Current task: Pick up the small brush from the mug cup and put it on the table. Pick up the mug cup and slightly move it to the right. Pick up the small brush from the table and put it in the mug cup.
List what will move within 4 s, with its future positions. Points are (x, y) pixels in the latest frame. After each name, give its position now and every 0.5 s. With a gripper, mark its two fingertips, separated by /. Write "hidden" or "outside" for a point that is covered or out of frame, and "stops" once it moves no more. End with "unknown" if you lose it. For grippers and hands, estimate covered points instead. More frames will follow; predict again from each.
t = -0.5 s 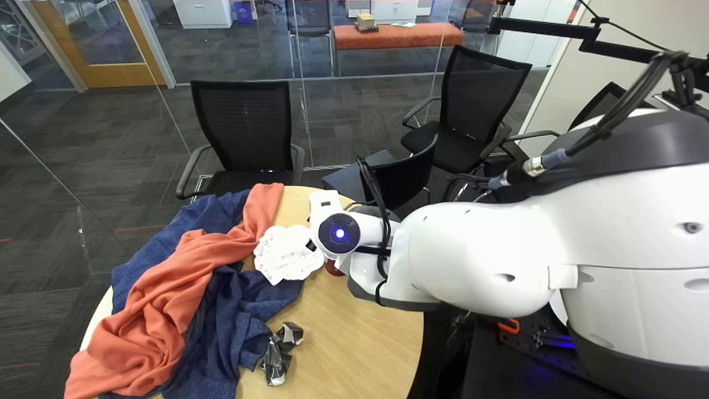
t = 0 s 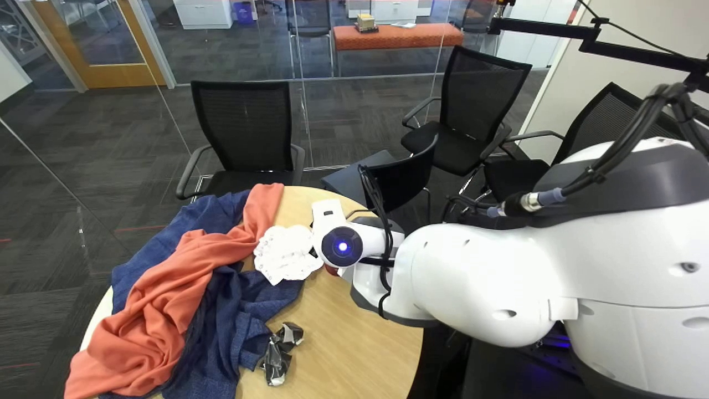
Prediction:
gripper: (324, 230)/(322, 233) (327, 231)/(325, 234) (329, 233)/(327, 236) (332, 232)/(324, 244) (334, 222)/(316, 246) (333, 206)/(314, 231) (336, 199)/(321, 228) (339, 195)/(327, 225) (343, 198)/(333, 230)

